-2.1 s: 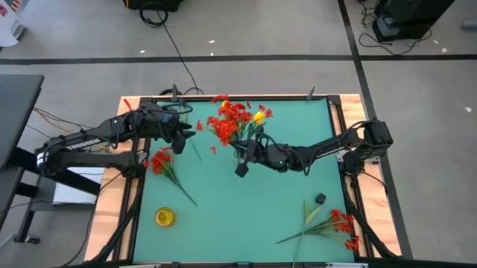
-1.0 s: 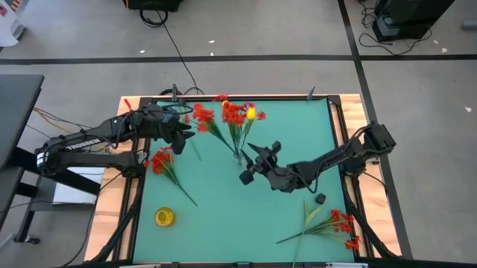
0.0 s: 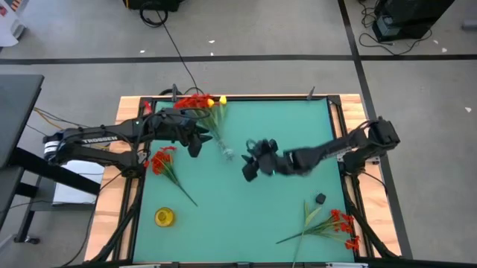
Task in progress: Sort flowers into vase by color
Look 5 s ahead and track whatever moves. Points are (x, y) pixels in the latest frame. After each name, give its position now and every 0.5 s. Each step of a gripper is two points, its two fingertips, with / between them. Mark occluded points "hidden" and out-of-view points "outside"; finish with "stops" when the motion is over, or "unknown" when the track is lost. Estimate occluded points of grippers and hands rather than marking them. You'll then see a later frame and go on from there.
yellow tulip: (222, 119) (220, 120) (219, 120) (219, 120) (219, 120) (224, 121) (229, 121) (229, 123) (227, 124) (227, 124) (231, 123)
yellow tulip: (215, 121) (214, 121) (213, 121) (213, 121) (213, 121) (219, 122) (225, 123) (224, 125) (224, 126) (224, 126) (227, 124)
clear glass vase: (226, 151) (220, 153) (218, 154) (219, 154) (218, 154) (217, 155) (234, 153) (247, 151) stops
robot's left gripper: (208, 131)/(211, 137) (196, 137)/(200, 143) (185, 144)/(189, 149) (183, 145)/(188, 150) (183, 145)/(187, 150) (183, 145)/(187, 150) (183, 145)/(188, 150) (190, 140)/(195, 145) (190, 134)/(195, 138) stops
robot's right gripper: (242, 156)/(247, 151) (230, 137)/(235, 133) (215, 142)/(222, 139) (214, 148)/(220, 145) (212, 148)/(221, 144) (217, 148)/(225, 145) (230, 149)/(234, 146) (236, 145)/(238, 139) (239, 144)/(248, 135) (239, 144)/(245, 138) (240, 143)/(242, 141)

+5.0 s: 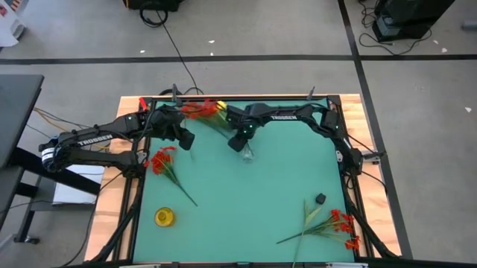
red flower bunch: (215, 121) (203, 108) (212, 129) (219, 140) (216, 151) (213, 144) (214, 133) (215, 130) (216, 127) (212, 123) (214, 120)
yellow tulip: (231, 123) (214, 103) (224, 120) (233, 130) (236, 140) (234, 138) (234, 132) stops
yellow tulip: (227, 124) (212, 108) (223, 125) (231, 136) (233, 146) (231, 143) (230, 137) stops
clear glass vase: (245, 150) (240, 136) (242, 143) (244, 147) stops
robot's left gripper: (189, 132)/(194, 135) (189, 131)/(194, 135) (182, 116)/(186, 120) (186, 120)/(189, 122) (188, 127)/(190, 130) (187, 132)/(190, 134) (187, 132)/(190, 134) (187, 132)/(190, 134) (187, 130)/(189, 132) (177, 125)/(179, 128) (183, 137)/(185, 141)
robot's right gripper: (240, 143)/(242, 141) (232, 125)/(233, 123) (236, 129)/(237, 127) (234, 143)/(235, 140) (233, 146)/(234, 141) (233, 140)/(235, 136) (232, 140)/(233, 139) (230, 142)/(232, 138) (232, 140)/(234, 137) (231, 141)/(235, 136) (237, 139)/(243, 130)

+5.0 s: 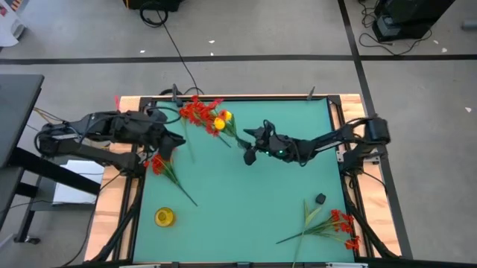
red flower bunch: (200, 121) (200, 121) (200, 121) (200, 121) (200, 121) (200, 122) (193, 120) (185, 118) (180, 123) (188, 155) (196, 187)
robot's left gripper: (183, 137)/(185, 141) (186, 141)/(189, 145) (197, 155)/(201, 155) (207, 146)/(209, 145) (203, 133)/(205, 133) (203, 129)/(210, 125) (200, 128)/(207, 124) (204, 130)/(204, 130) (177, 128)/(179, 128) (180, 149)/(181, 149) (185, 196)/(185, 196)
robot's right gripper: (237, 139)/(243, 130) (252, 141)/(256, 131) (256, 145)/(260, 137) (272, 138)/(277, 132) (279, 141)/(285, 135) (281, 140)/(287, 135) (282, 140)/(288, 135) (282, 140)/(288, 135) (282, 142)/(289, 140) (273, 154)/(279, 155) (270, 160)/(275, 161)

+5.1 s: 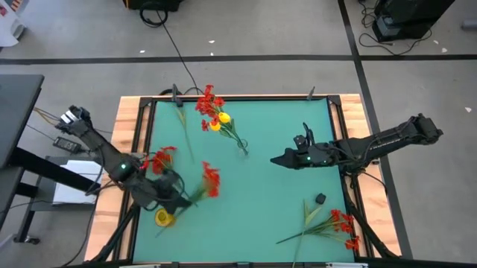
red flower bunch: (198, 194) (225, 169) (253, 144) (262, 141) (261, 139) (254, 124) (250, 117) (244, 119) (240, 127) (236, 136) (236, 136)
robot's left gripper: (190, 203)/(191, 204) (226, 181)/(226, 182) (249, 160)/(249, 161) (256, 157)/(256, 158) (250, 159)/(251, 165) (228, 164)/(231, 171) (216, 164)/(221, 170) (210, 164)/(216, 170) (197, 162)/(202, 168) (182, 161)/(189, 165) (178, 144)/(186, 145)
robot's right gripper: (270, 161)/(274, 162) (271, 169)/(270, 163) (261, 164)/(261, 155) (253, 155)/(252, 149) (251, 149)/(251, 149) (247, 131)/(247, 131) (245, 124)/(245, 124) (240, 129)/(241, 126) (249, 138)/(255, 129) (273, 137)/(281, 134) (276, 145)/(284, 144)

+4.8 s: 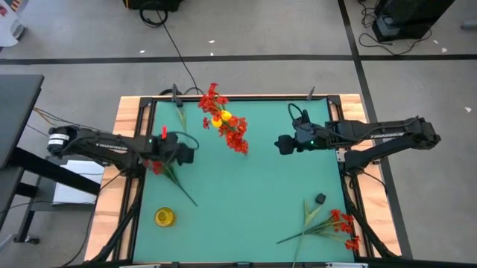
black tulip: (184, 125) (184, 125) (183, 125) (181, 125) (179, 121) (174, 107) (171, 98) (166, 125) (158, 164) (159, 190) (164, 197)
robot's left gripper: (177, 153)/(185, 154) (176, 129)/(184, 129) (181, 121)/(187, 120) (183, 122)/(186, 122) (181, 122)/(181, 122) (176, 104)/(177, 104) (175, 101)/(175, 101) (161, 141)/(161, 141) (170, 175)/(170, 175) (157, 208)/(157, 208) (163, 220)/(163, 220)

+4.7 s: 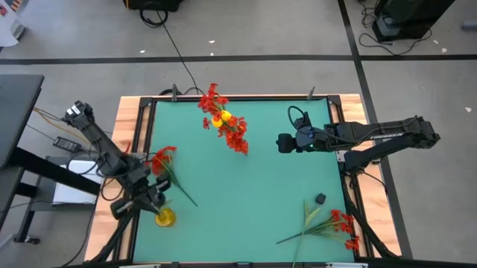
black tulip: (162, 196) (164, 198) (166, 199) (174, 211) (177, 210) stops
black tulip: (309, 222) (309, 222) (309, 222) (309, 222) (309, 222) (309, 222) (309, 222) (309, 222) (305, 218) (290, 209) (260, 193)
robot's left gripper: (159, 213)/(159, 213) (164, 221)/(164, 221) (165, 220)/(163, 221) (171, 216)/(168, 219) (172, 207)/(160, 218) (173, 176)/(167, 186) (181, 163)/(182, 169) (188, 169)/(191, 174) (188, 170)/(192, 173) (190, 170)/(193, 173) (193, 169)/(194, 174)
robot's right gripper: (277, 143)/(283, 143) (276, 146)/(283, 145) (275, 147)/(282, 147) (275, 150)/(281, 150) (275, 152)/(281, 152) (266, 175)/(271, 172) (289, 210)/(296, 209) (306, 218)/(317, 217) (301, 224)/(310, 222) (285, 213)/(286, 213) (259, 203)/(259, 203)

